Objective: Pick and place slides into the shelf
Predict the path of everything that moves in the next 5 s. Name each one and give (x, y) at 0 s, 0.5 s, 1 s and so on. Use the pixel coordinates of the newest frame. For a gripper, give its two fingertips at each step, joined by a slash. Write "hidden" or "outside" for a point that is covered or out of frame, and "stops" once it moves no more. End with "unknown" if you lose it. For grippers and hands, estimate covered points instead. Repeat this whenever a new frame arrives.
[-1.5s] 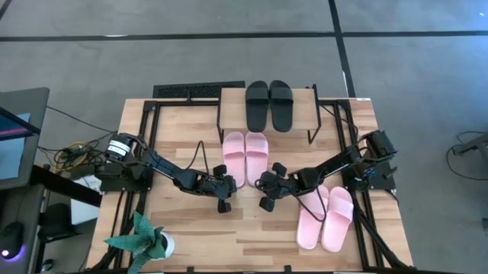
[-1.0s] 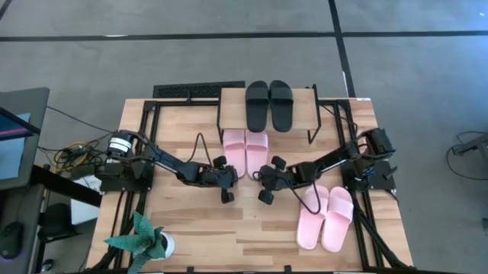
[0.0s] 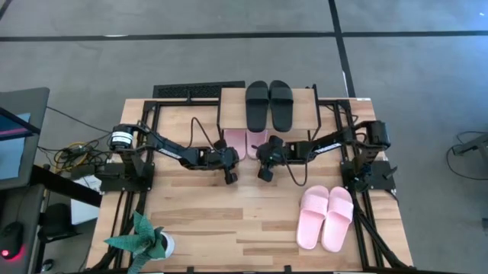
robot's left gripper: (239, 160)/(239, 160) (239, 152)/(239, 152) (240, 153)/(240, 153) (240, 154)/(240, 154) (242, 169)/(242, 169) (243, 180)/(243, 181) (249, 185)/(249, 185) stops
robot's right gripper: (257, 159)/(257, 159) (256, 152)/(256, 152) (255, 156)/(255, 156) (254, 164)/(254, 164) (258, 173)/(258, 173) (294, 180)/(294, 180) (313, 208)/(313, 208) (315, 217)/(316, 213) (316, 213)/(319, 205) (316, 211)/(319, 204) (315, 203)/(315, 201)

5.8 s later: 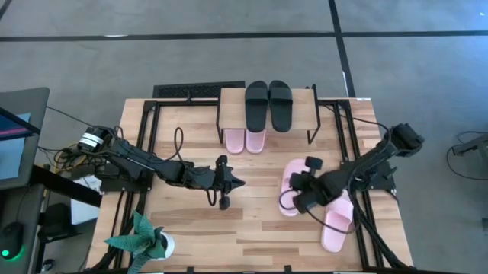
pink slide: (294, 187) (280, 168) (276, 161) stops
robot's right gripper: (297, 178)/(297, 178) (283, 160)/(283, 160) (277, 152)/(277, 152) (274, 155)/(275, 153) (275, 159)/(276, 154) (276, 160)/(278, 152) (295, 174)/(297, 167) (323, 207)/(324, 202) (336, 221)/(338, 216) (338, 217)/(340, 213) (341, 210)/(343, 208)

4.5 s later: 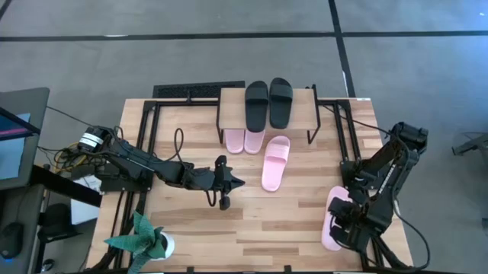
pink slide: (337, 218) (339, 215) (325, 209) (322, 208) (322, 209) (322, 209) (323, 209) (324, 209) (323, 208) (321, 203) (309, 186)
robot's right gripper: (338, 217)/(340, 213) (341, 210)/(343, 208) (336, 202)/(336, 202) (331, 195)/(331, 195) (327, 204)/(330, 199) (324, 206)/(332, 197) (329, 203)/(337, 196) (332, 206)/(333, 205) (332, 205)/(332, 205) (329, 197)/(329, 197) (314, 176)/(314, 176)

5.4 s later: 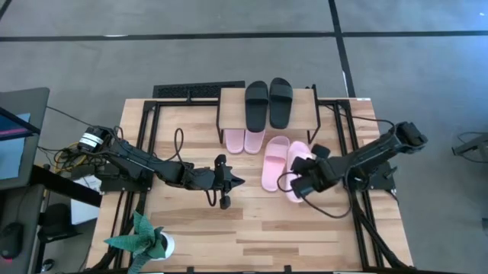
robot's right gripper: (303, 165)/(303, 165) (300, 160)/(300, 160) (299, 155)/(299, 155) (297, 154)/(297, 154) (298, 160)/(299, 157) (296, 161)/(298, 156) (296, 157)/(297, 157) (295, 158)/(295, 158) (294, 157)/(294, 157) stops

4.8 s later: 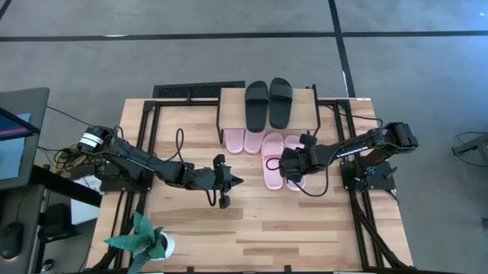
robot's left gripper: (244, 181)/(244, 181) (244, 181)/(244, 181) (244, 181)/(244, 181) (244, 177)/(244, 177) (249, 181)/(249, 181) (278, 193)/(278, 193) (277, 194)/(277, 194) (277, 192)/(277, 192) stops
robot's right gripper: (294, 153)/(294, 153) (294, 156)/(295, 153) (292, 156)/(294, 152) (293, 161)/(295, 155) (305, 185)/(306, 180) (306, 200)/(307, 195) (302, 200)/(303, 198) (293, 199)/(294, 199) (292, 198)/(292, 198) (292, 194)/(292, 194) (292, 193)/(292, 193)

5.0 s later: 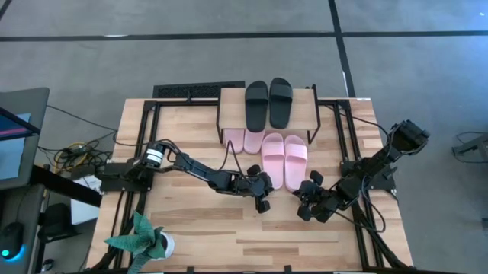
pink slide: (273, 161) (274, 159) (274, 153) (275, 148) (276, 144) (277, 139) (278, 136) (278, 131) stops
pink slide: (296, 163) (296, 161) (296, 158) (297, 152) (298, 146) (299, 140) (299, 135) (299, 131) stops
robot's left gripper: (274, 189)/(274, 189) (273, 188)/(273, 188) (273, 178)/(273, 178) (272, 173)/(272, 173) (274, 165)/(274, 165) (275, 160)/(275, 160) (277, 158)/(277, 158) (281, 153)/(281, 153) stops
robot's right gripper: (292, 193)/(292, 193) (290, 188)/(290, 188) (290, 186)/(290, 186) (292, 177)/(292, 177) (293, 170)/(293, 170) (295, 164)/(295, 164) (297, 158)/(297, 158) (296, 155)/(296, 155) stops

